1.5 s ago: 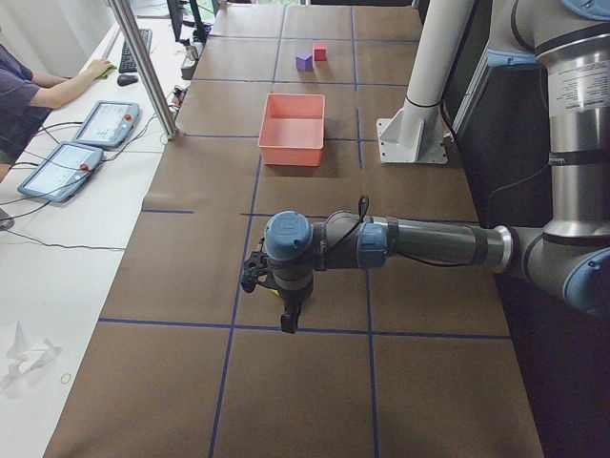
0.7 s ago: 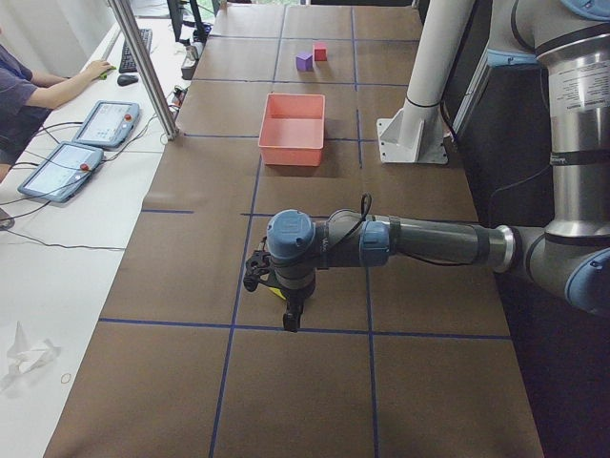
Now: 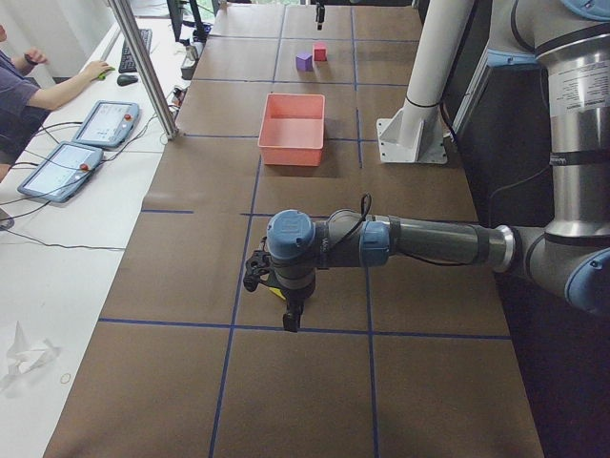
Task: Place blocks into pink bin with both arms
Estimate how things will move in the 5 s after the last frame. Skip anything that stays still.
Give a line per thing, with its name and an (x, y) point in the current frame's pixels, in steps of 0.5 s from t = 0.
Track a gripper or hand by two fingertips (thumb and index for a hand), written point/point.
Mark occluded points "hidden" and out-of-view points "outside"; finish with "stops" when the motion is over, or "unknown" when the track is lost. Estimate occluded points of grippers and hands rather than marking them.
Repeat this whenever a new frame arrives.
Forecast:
red block: (319, 52) (319, 52) (319, 52) (319, 49) (319, 46) (317, 47) (311, 64) (305, 82) (305, 102) (304, 118) (304, 127)
person's left hand: (41, 56)/(48, 62) (27, 46)/(29, 45) (14, 35)/(10, 28) (13, 34)/(9, 27) (13, 33)/(9, 27) (12, 32)/(9, 27) outside outside outside outside outside
robot's left gripper: (295, 325)/(304, 291) (295, 325)/(304, 290) (296, 325)/(305, 291) (296, 326)/(305, 292) (296, 326)/(305, 292) (294, 323)/(303, 289) (276, 311)/(289, 279) (264, 297)/(281, 268) (263, 274)/(281, 248) (268, 257)/(288, 237) (270, 252)/(289, 233)
robot's right gripper: (321, 31)/(320, 24) (321, 43)/(319, 35) (323, 51)/(321, 42) (323, 58)/(321, 48) (321, 56)/(319, 51) (320, 48)/(318, 43) (311, 61)/(311, 55) (305, 87)/(307, 80) (307, 110)/(309, 102) (303, 105)/(307, 94) (302, 87)/(304, 76)

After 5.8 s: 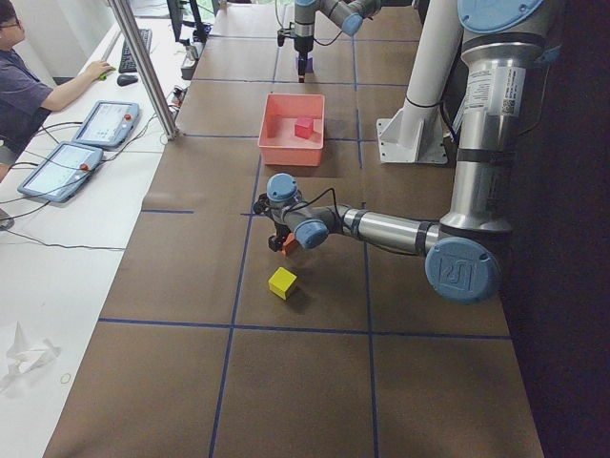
orange block: (287, 243) (281, 220) (276, 197) (275, 176) (286, 163) (298, 151) (303, 145) stops
person's right hand: (105, 63)/(113, 68) (97, 66)/(105, 71) (89, 69)/(97, 74) (84, 70)/(90, 76) stops
robot's left gripper: (281, 249)/(298, 231) (282, 243)/(293, 231) (275, 215)/(286, 202) (267, 178)/(274, 164) (278, 141)/(283, 129) (295, 127)/(300, 114) (298, 127)/(303, 110) (298, 128)/(304, 112) (299, 129)/(305, 113) (299, 130)/(306, 114) (295, 140)/(306, 125)
robot's right gripper: (302, 84)/(304, 73) (302, 82)/(304, 71) (299, 73)/(298, 62) (297, 50)/(294, 40) (302, 31)/(295, 22) (303, 31)/(294, 23) (305, 46)/(296, 38) (310, 58)/(301, 50) (313, 62)/(303, 54) (313, 66)/(305, 59) (309, 67)/(305, 61)

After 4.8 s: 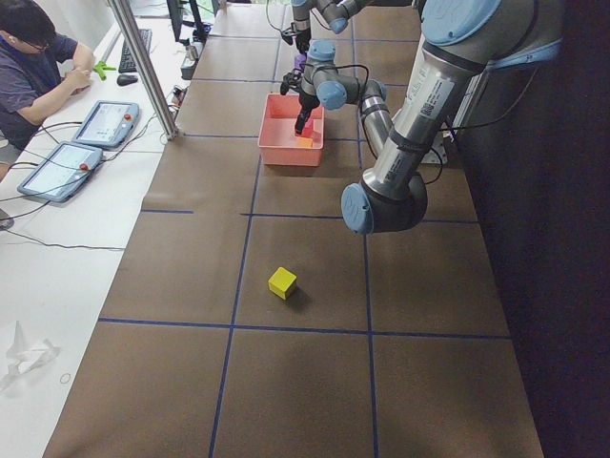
purple block: (302, 62) hidden hidden (296, 88) (278, 114) stops
yellow block: (282, 283) (282, 283) (282, 283) (282, 283) (282, 283) (282, 283) (282, 283) (282, 283) (282, 273) (281, 261) (280, 248)
robot's left gripper: (299, 134)/(307, 118) (287, 151)/(301, 137) (266, 185)/(287, 172) (266, 225)/(290, 212) (271, 267)/(295, 253) (278, 287)/(298, 268) (280, 292)/(298, 271) (280, 293)/(296, 271) (279, 294)/(295, 273) (279, 286)/(292, 270) (278, 259)/(288, 247)
robot's right gripper: (311, 67)/(305, 61) (306, 68)/(303, 63) (301, 76)/(302, 70) (301, 92)/(305, 85) (297, 105)/(304, 95) (297, 106)/(305, 94) (299, 104)/(306, 93) (299, 104)/(307, 92) (303, 100)/(309, 88) (302, 94)/(307, 83) (295, 81)/(298, 70)

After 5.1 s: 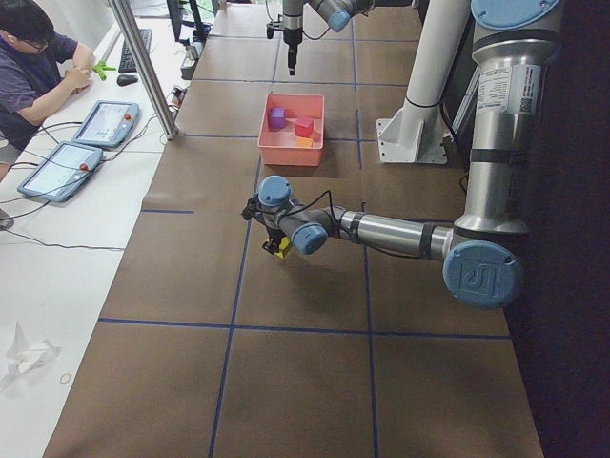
yellow block: (280, 245) (282, 200) (284, 154) (283, 125) (278, 141) stops
robot's left gripper: (276, 249)/(285, 237) (265, 196)/(271, 184) (271, 147)/(274, 135) (289, 127)/(290, 116) (282, 139)/(288, 122) (256, 182)/(270, 164) (253, 259)/(267, 233) (273, 313)/(285, 281) (289, 325)/(299, 292) (299, 332)/(308, 298) (304, 333)/(312, 300)
robot's right gripper: (293, 76)/(295, 66) (288, 49)/(287, 40) (299, 22)/(294, 13) (311, 10)/(305, 2) (315, 10)/(309, 2) (320, 4)/outside (325, 1)/outside (325, 1)/outside (324, 1)/outside outside outside

